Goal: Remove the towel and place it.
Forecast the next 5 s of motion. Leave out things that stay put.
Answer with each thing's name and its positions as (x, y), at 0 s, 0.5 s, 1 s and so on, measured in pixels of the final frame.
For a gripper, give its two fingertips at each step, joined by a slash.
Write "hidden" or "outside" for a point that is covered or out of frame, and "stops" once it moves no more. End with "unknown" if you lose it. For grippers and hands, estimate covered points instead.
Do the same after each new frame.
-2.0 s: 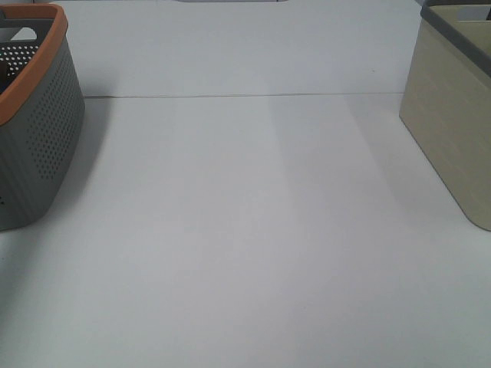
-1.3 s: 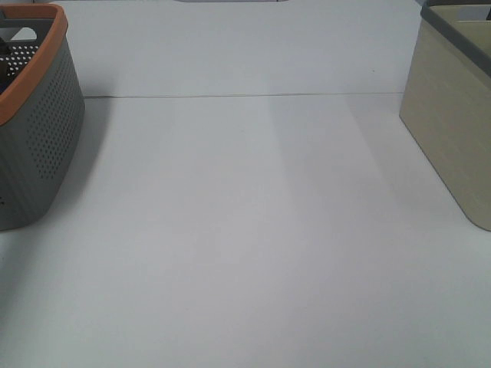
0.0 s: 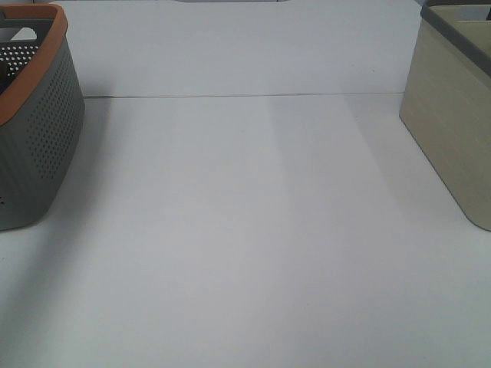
dark navy towel: hidden (13, 43) (30, 28) (77, 18) (174, 42) (248, 71) (248, 83) (251, 77) (235, 88) (235, 93) (237, 93)
right gripper: outside outside outside outside outside outside outside (378, 101)/(414, 71) (282, 165)/(316, 129) (227, 163)/(256, 136) (198, 150)/(220, 136)

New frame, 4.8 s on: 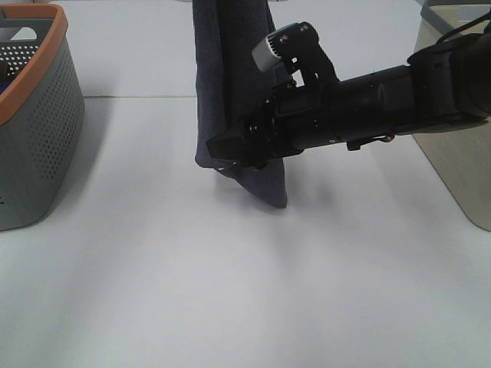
dark navy towel: (239, 94) (234, 92) (238, 92) (232, 86) (228, 80) (238, 74) (246, 64) (250, 47) (256, 71) (260, 143) (245, 171)
left gripper: outside outside outside outside outside outside outside outside outside (166, 137)/(165, 129) (144, 187)/(144, 180)
right gripper: (208, 147)/(233, 129) (183, 153)/(200, 146) (189, 155)/(193, 149) (237, 138)/(236, 129) (279, 123)/(274, 112) outside outside outside outside (350, 180)/(345, 171) (346, 234)/(341, 226)

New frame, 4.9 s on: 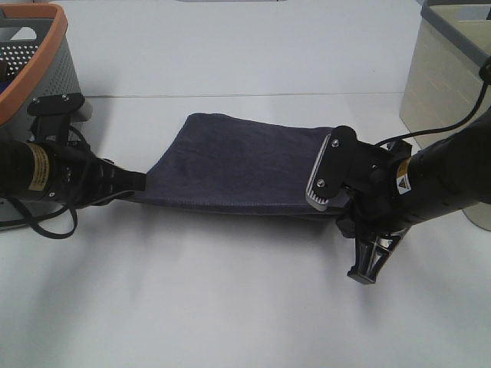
dark navy towel: (244, 169) (248, 187) (248, 195) (247, 199) stops
left gripper: (144, 186)/(144, 179) (142, 194)/(142, 186) (154, 139)/(140, 121) (163, 100)/(138, 74) outside outside outside outside outside outside outside
right gripper: (344, 230)/(340, 222) (355, 257)/(351, 248) (364, 233)/(344, 215) (377, 156)/(346, 135) (394, 28)/(364, 12) outside outside outside outside outside outside

